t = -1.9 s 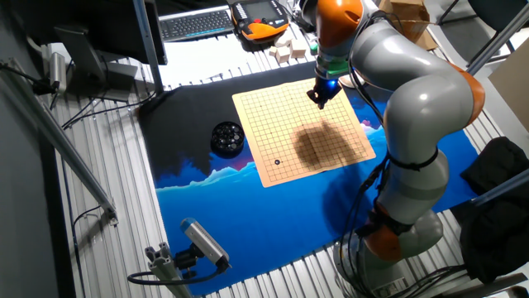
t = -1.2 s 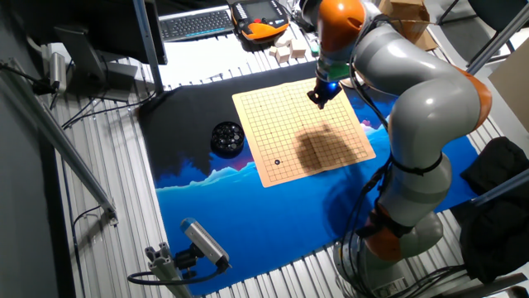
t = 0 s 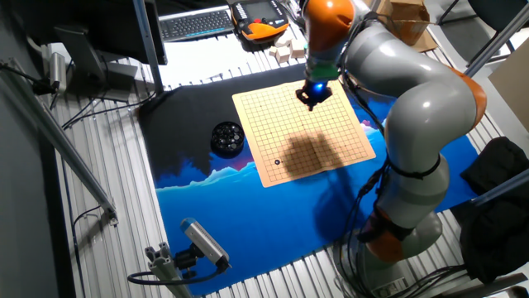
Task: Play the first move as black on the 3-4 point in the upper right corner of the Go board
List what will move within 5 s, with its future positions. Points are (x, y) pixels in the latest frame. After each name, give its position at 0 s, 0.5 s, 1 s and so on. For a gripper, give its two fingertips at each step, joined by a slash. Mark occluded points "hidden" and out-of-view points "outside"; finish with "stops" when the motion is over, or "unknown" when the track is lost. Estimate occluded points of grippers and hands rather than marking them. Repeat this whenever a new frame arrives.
gripper: (311, 108)/(311, 108) (303, 111)/(303, 111) (303, 111)/(303, 111) (303, 111)/(303, 111) (294, 112)/(294, 112) (280, 116)/(280, 116) (268, 120)/(268, 120) (263, 121)/(263, 121) (263, 122)/(263, 122) (255, 123)/(255, 123) (240, 125)/(242, 126)

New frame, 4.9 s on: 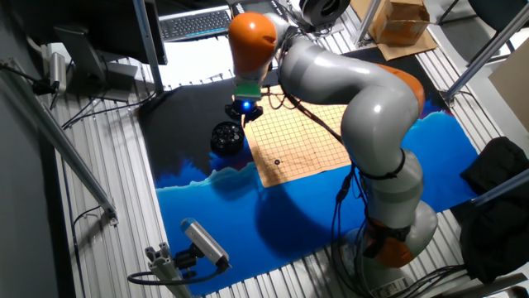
gripper: (242, 125)/(244, 125) (233, 126)/(240, 127) (228, 130)/(236, 131) (228, 133)/(235, 134) (227, 135)/(235, 136) (228, 136)/(235, 137) stops

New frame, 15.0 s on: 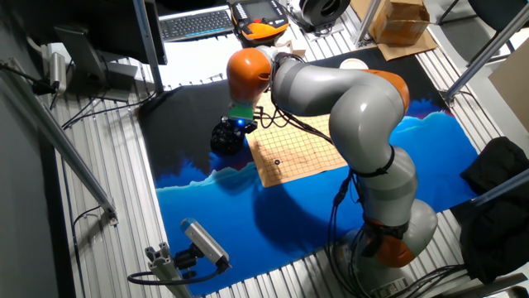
gripper: (233, 133)/(240, 135) (233, 133)/(240, 134) (235, 134)/(239, 134) (237, 134)/(237, 134) (236, 134)/(236, 134) (234, 134)/(235, 134) (225, 131)/(231, 133) (224, 132)/(231, 135) (224, 133)/(231, 136) (225, 134)/(230, 136) (224, 136)/(227, 137)

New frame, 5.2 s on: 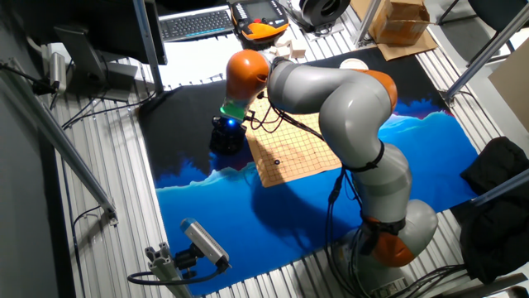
black Go stone: (223, 141) (223, 141) (223, 141) (223, 141) (222, 142) (224, 140) (226, 134) (226, 129) stops
gripper: (223, 135)/(228, 137) (220, 136)/(227, 139) (219, 138)/(226, 140) (219, 139)/(225, 141) (220, 138)/(225, 140) (223, 137)/(226, 138) (226, 131)/(228, 132) (225, 128)/(228, 129) stops

